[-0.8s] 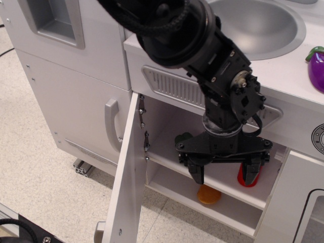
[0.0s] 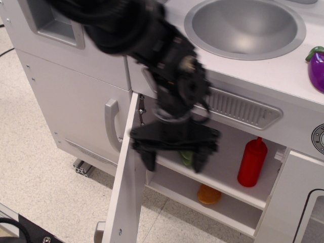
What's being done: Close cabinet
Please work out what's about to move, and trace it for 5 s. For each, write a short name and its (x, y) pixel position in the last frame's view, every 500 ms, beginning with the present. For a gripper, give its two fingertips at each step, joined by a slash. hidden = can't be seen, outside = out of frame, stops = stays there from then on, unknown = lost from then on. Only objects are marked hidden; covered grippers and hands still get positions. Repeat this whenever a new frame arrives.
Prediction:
white cabinet door with gray handle: (127, 192) (127, 192) (132, 194) (159, 191) (179, 185) (184, 182) (190, 175) (198, 165) (205, 156) stops
black robot gripper: (151, 171)/(197, 172) (112, 150)/(156, 151) (116, 163)/(161, 162) (150, 180)/(195, 175) (174, 178)/(222, 173) (146, 185)/(193, 184) (151, 190)/(194, 188) (170, 194)/(210, 188) (190, 197)/(227, 188) (186, 206)/(224, 199) (163, 217)/(202, 213)

